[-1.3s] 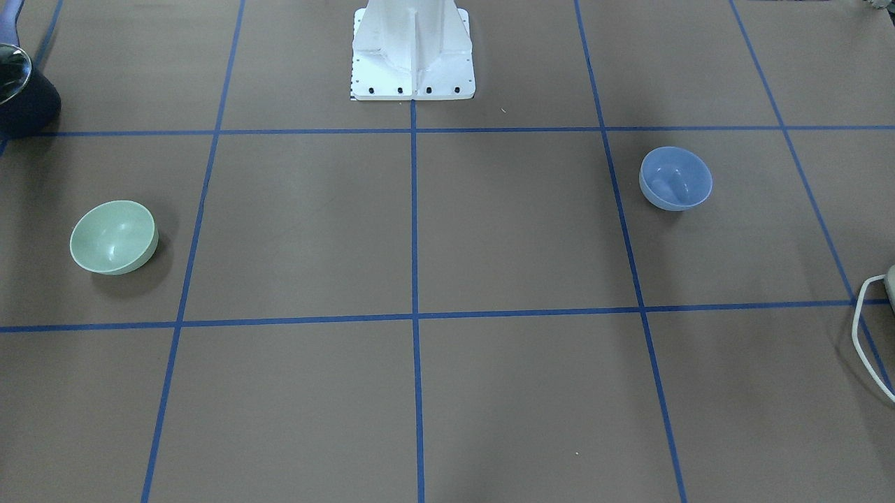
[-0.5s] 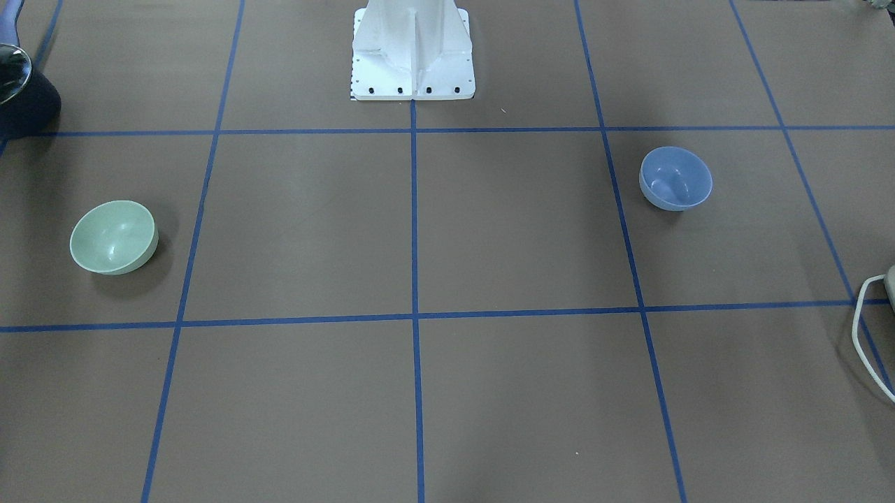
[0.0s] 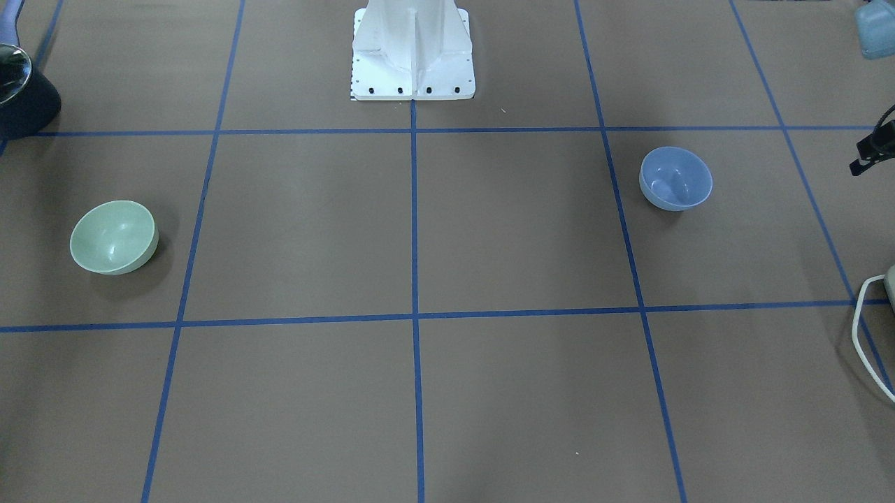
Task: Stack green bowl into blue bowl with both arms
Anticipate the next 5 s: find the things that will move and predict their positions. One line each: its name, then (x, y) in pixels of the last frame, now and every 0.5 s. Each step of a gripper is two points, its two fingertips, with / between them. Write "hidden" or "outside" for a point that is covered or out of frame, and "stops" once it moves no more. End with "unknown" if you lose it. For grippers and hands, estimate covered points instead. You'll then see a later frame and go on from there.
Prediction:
robot's left gripper: outside/(853, 172) (787, 183)/(743, 180) (747, 180)/(706, 176) (741, 178)/(701, 173) (738, 184)/(700, 179) (729, 186)/(698, 181) (719, 185)/(696, 181) (709, 185)/(702, 184) (706, 185)/(703, 184) stops
robot's right gripper: outside outside (45, 207)/outside (65, 216)/(15, 234) (73, 222)/(24, 239) (79, 224)/(31, 241) (90, 229)/(45, 245) (90, 242)/(64, 253) (90, 246)/(70, 253) (90, 250)/(79, 255) (86, 253)/(84, 254)

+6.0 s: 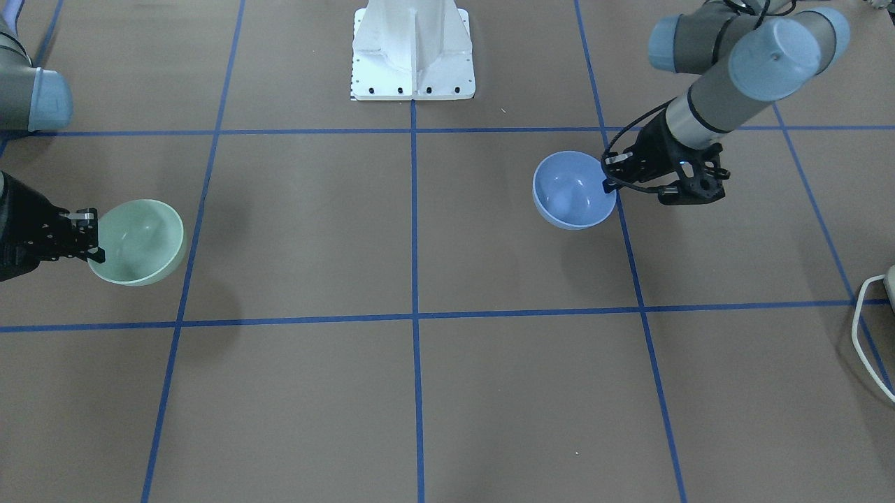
green bowl: (137, 243) (195, 239) (254, 236) (300, 233) (320, 230) (339, 227) (363, 232) (390, 242) (412, 250) stops
blue bowl: (573, 191) (521, 208) (469, 225) (431, 239) (425, 248) (418, 257) stops
robot's left gripper: (610, 190)/(607, 190) (540, 203)/(538, 203) (497, 224)/(494, 224) (463, 239)/(460, 239) (453, 254)/(451, 254) (452, 255)/(448, 255) (477, 259)/(442, 261) (522, 267)/(483, 266) (545, 269)/(505, 269) (552, 267)/(513, 267) (554, 267)/(515, 266)
robot's right gripper: (103, 260)/(101, 261) (158, 261)/(156, 262) (231, 253)/(229, 253) (271, 246)/(268, 247) (298, 242)/(295, 242) (303, 241)/(301, 241) (337, 242)/(334, 242) (354, 262)/(352, 262) (378, 262)/(376, 263) stops

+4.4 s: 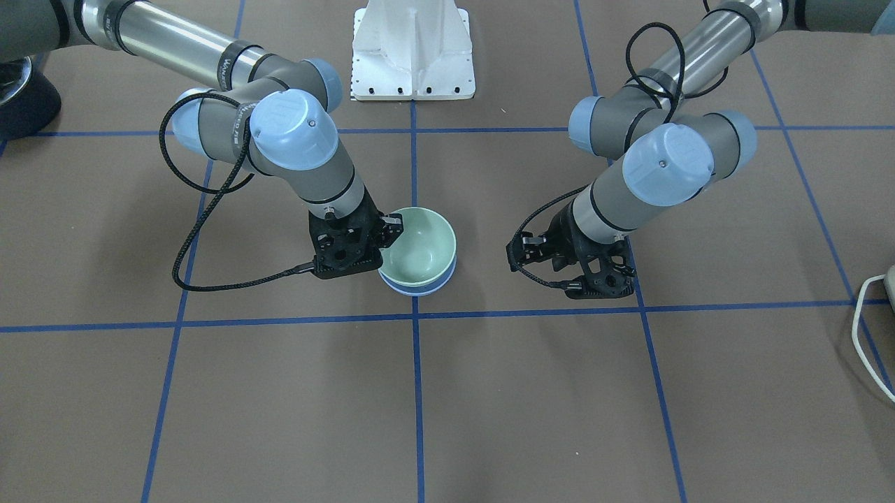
robot's left gripper: (552, 268)/(512, 267) (554, 267)/(514, 266) (556, 267)/(517, 267) (557, 267)/(518, 267) (558, 268)/(519, 267) (558, 268)/(519, 268) (558, 268)/(519, 268) (558, 268)/(519, 268) (558, 267)/(518, 267) (601, 270)/(558, 269) (765, 243)/(709, 235)
robot's right gripper: (380, 261)/(378, 261) (381, 262)/(378, 263) (382, 261)/(380, 261) (381, 263)/(379, 263) (384, 260)/(382, 260) (383, 260)/(381, 260) (383, 261)/(381, 261) (387, 261)/(379, 262) (402, 257)/(358, 265) (357, 255)/(299, 266) (194, 286)/(129, 298)

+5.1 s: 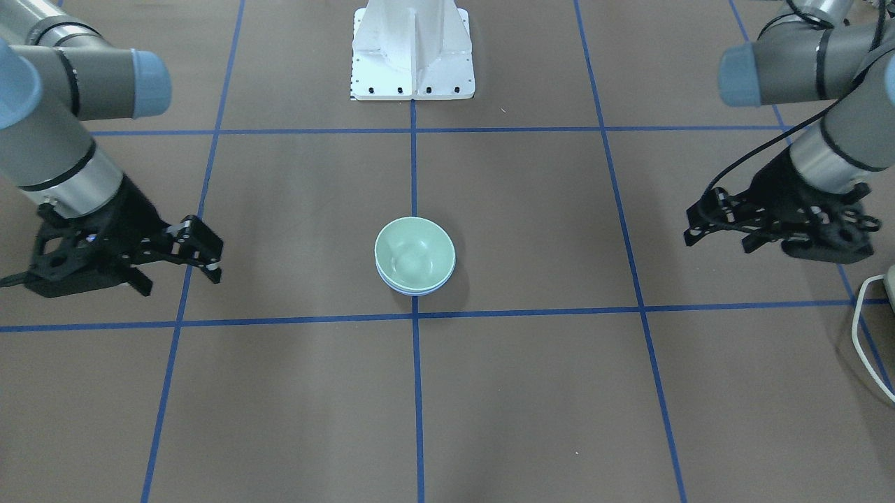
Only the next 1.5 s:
robot's left gripper: (799, 235)/(741, 226) outside/(849, 201) outside outside
robot's right gripper: (155, 291)/(89, 302) outside outside outside

